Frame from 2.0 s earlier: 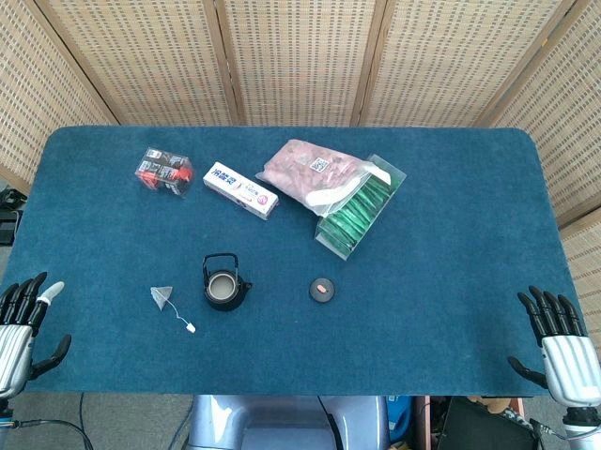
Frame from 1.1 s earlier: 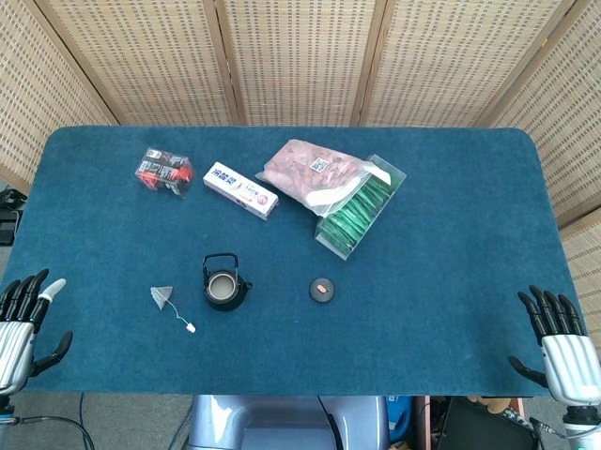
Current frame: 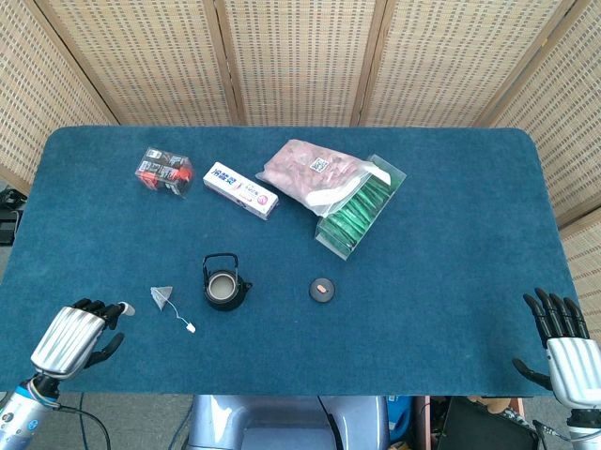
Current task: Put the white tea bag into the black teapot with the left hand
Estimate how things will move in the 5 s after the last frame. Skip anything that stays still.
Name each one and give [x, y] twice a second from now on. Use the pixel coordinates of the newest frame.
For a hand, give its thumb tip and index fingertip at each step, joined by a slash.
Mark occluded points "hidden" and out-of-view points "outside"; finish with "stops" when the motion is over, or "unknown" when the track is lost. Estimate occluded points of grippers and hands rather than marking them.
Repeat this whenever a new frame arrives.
white tea bag: [163, 299] [163, 299] [163, 299] [163, 299] [163, 299] [163, 299] [163, 299] [163, 299] [163, 299] [163, 299] [187, 308]
left hand: [121, 335]/[132, 312] [145, 332]/[155, 312] [164, 333]/[172, 320] [175, 332]/[184, 321] [186, 330]/[193, 320] [191, 329]/[196, 323] [191, 330]/[194, 327] [191, 332]/[192, 330] [190, 332]/[191, 330] [191, 324]/[192, 322] [191, 306]/[192, 303]
right hand: [514, 360]/[525, 295] [516, 360]/[526, 295] [519, 362]/[531, 297] [522, 363]/[535, 298] [525, 364]/[539, 300] [528, 366]/[543, 301] [529, 367]/[545, 302] [530, 368]/[546, 303] [530, 368]/[546, 303] [527, 367]/[542, 302] [526, 367]/[540, 303]

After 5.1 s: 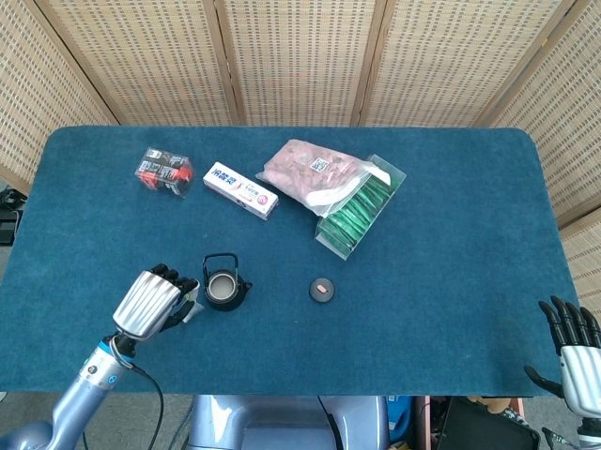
white tea bag: [192, 310] [229, 303] [217, 291] [224, 283] [220, 285] stops
left hand: [192, 303]/[193, 299] [203, 287]/[204, 283] [211, 276]/[212, 272] [207, 279]/[208, 275] [193, 293]/[193, 290] [177, 313]/[177, 309] [167, 325]/[169, 319] [162, 325]/[176, 312] [165, 320]/[194, 286] [175, 323]/[206, 290] [186, 322]/[215, 287]

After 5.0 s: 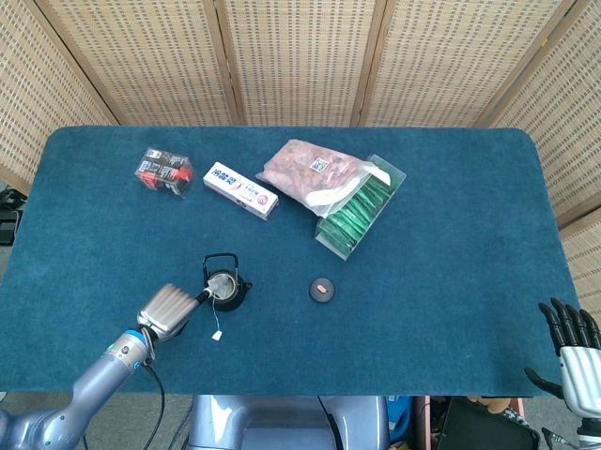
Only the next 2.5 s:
left hand: [186, 322]/[215, 287] [190, 323]/[218, 292] [196, 319]/[224, 287] [180, 313]/[209, 274] [118, 307]/[131, 263] [64, 321]/[60, 272]
right hand: [527, 369]/[540, 304] [528, 369]/[542, 305] [528, 370]/[542, 305] [527, 370]/[541, 304] [518, 364]/[530, 298] [509, 361]/[517, 296]

